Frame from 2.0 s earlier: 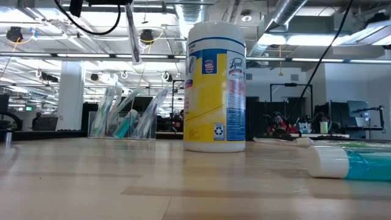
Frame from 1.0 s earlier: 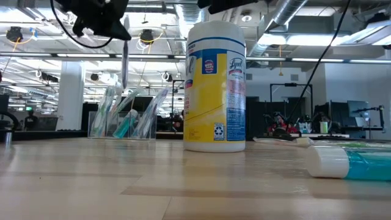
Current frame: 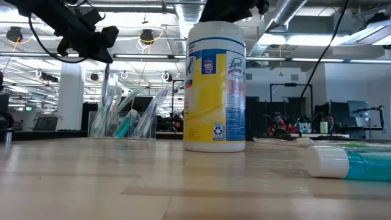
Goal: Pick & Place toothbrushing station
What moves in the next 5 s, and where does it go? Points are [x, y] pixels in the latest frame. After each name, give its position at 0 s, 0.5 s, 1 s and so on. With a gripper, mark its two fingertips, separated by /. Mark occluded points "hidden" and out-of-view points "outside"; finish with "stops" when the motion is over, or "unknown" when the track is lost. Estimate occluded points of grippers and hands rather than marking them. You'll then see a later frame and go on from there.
wrapped purple toothbrush: [107, 76] [106, 87] [106, 99] [104, 106] [104, 108] [103, 107] [103, 106] stops
robot's left gripper: [110, 62]/[110, 62] [108, 71]/[108, 71] [106, 83]/[106, 83] [103, 93]/[104, 93] [102, 94]/[105, 93] [99, 93]/[106, 92] [100, 89]/[110, 88] [102, 76]/[112, 74] [111, 68]/[119, 64] [114, 63]/[121, 58] [120, 51]/[126, 44]
robot's right gripper: [200, 26]/[209, 28] [201, 28]/[210, 30] [201, 29]/[210, 30] [201, 29]/[209, 31] [201, 30]/[209, 31] [201, 30]/[209, 31] [201, 30]/[209, 31] [201, 31]/[209, 32] [199, 27]/[208, 29] [196, 22]/[204, 23] outside/[223, 2]

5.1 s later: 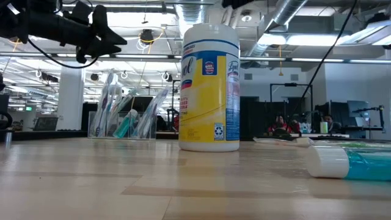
wrapped pink toothbrush: [283, 142] [283, 142] [283, 142] [283, 142] [283, 142] [283, 142] [283, 142] [283, 142] [280, 141] [272, 121] [259, 91]
robot's left gripper: [121, 50]/[127, 43] [132, 31]/[133, 23] [140, 24]/[140, 14] [143, 21]/[143, 10] [148, 26]/[148, 16] stops
robot's right gripper: [223, 4]/[232, 5] [254, 24]/[261, 23] [272, 45]/[279, 42] [287, 73]/[293, 74] [292, 99]/[297, 100] [297, 115]/[302, 116] [301, 137]/[306, 136] [301, 144]/[305, 143] [307, 144]/[307, 144] [299, 122]/[299, 122] [289, 91]/[289, 91]

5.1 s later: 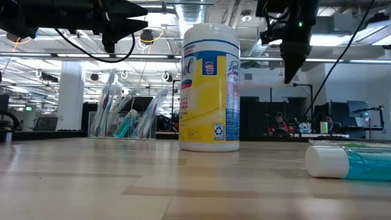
wrapped pink toothbrush: [256, 85] [242, 58] [226, 37] [209, 20] [196, 6] [191, 4] [190, 2] [190, 1] [190, 1] [186, 0] [172, 0]
robot's left gripper: [148, 23]/[148, 13] [148, 23]/[148, 12] [148, 23]/[148, 11] [148, 19]/[146, 3] [147, 16]/outside [150, 24]/[148, 6] [170, 6]/outside outside outside outside outside
robot's right gripper: [286, 84]/[286, 84] [274, 58]/[274, 58] [259, 35]/[259, 35] [241, 22]/[241, 22] [228, 9]/[228, 9] [224, 8]/[224, 8] [223, 4]/[223, 4] stops

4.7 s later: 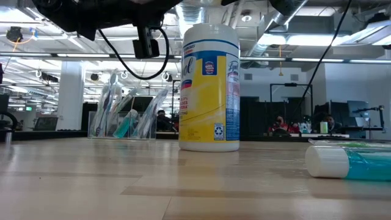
wrapped pink toothbrush: [183, 0] [165, 0] [159, 1] [158, 4] [158, 2] [153, 3] [148, 2] [145, 1] stops
robot's left gripper: outside outside outside [189, 4]/[189, 3] outside outside outside outside outside stops
robot's right gripper: [223, 3]/[223, 3] [225, 6]/[223, 0] [229, 8]/outside [235, 6]/outside [240, 16]/[238, 5] [227, 6]/[226, 7] outside outside outside outside outside

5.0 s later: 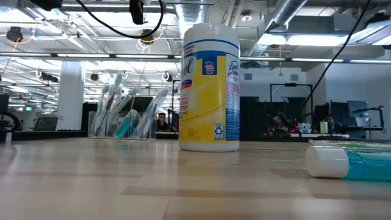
wrapped pink toothbrush: [144, 0] [144, 0] [144, 1] [153, 2] [165, 3] [172, 4] [170, 5] [169, 5] [170, 6] [170, 9] [163, 24]
robot's left gripper: outside outside outside outside outside outside outside outside outside outside [176, 6]/[176, 5]

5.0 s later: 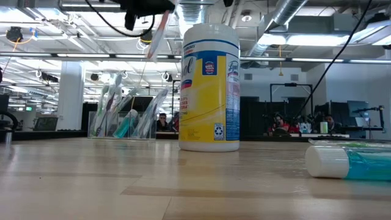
wrapped pink toothbrush: [162, 24] [155, 39] [149, 56] [145, 69] [142, 74] [144, 81] [144, 82] [145, 96] [144, 101] [139, 107] [139, 108]
robot's left gripper: [174, 9]/[174, 9] [160, 30]/[160, 30] [157, 43]/[157, 42] [150, 59]/[150, 59] [146, 63]/[147, 62] [148, 69]/[148, 69] [147, 69]/[147, 69] [151, 81]/[151, 81] [151, 85]/[151, 85] [145, 93]/[145, 93] [145, 95]/[147, 95]

